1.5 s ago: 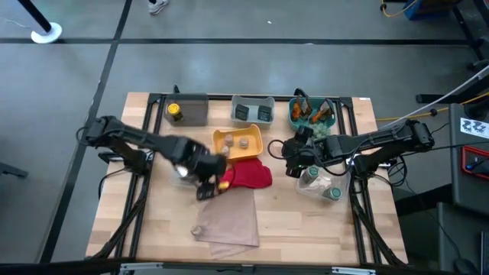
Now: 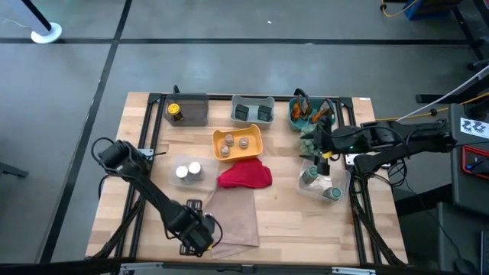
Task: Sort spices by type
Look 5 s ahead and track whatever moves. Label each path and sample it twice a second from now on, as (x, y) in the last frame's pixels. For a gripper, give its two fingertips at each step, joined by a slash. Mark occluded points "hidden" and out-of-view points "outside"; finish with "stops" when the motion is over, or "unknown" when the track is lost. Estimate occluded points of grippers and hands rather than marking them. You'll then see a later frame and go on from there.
robot's left gripper: (198, 222)/(197, 236) (201, 223)/(200, 235) (202, 224)/(201, 232) (203, 223)/(202, 232) (214, 212)/(213, 221) (236, 175)/(235, 184) (245, 144)/(246, 151) (239, 142)/(241, 149) (239, 147)/(240, 154) (239, 146)/(240, 156) (243, 142)/(244, 153)
robot's right gripper: (299, 156)/(301, 139) (300, 156)/(301, 139) (311, 160)/(313, 144) (321, 157)/(321, 142) (308, 165)/(308, 151) stops

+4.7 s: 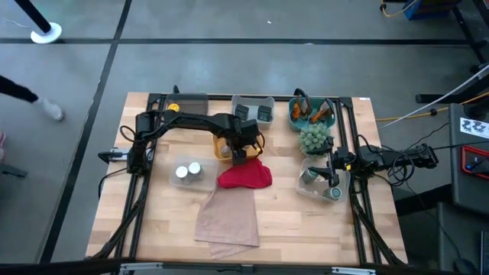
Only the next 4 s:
robot's left gripper: (240, 145)/(242, 155) (240, 142)/(242, 153) (229, 126)/(230, 138) (207, 145)/(207, 157) (193, 145)/(193, 157) stops

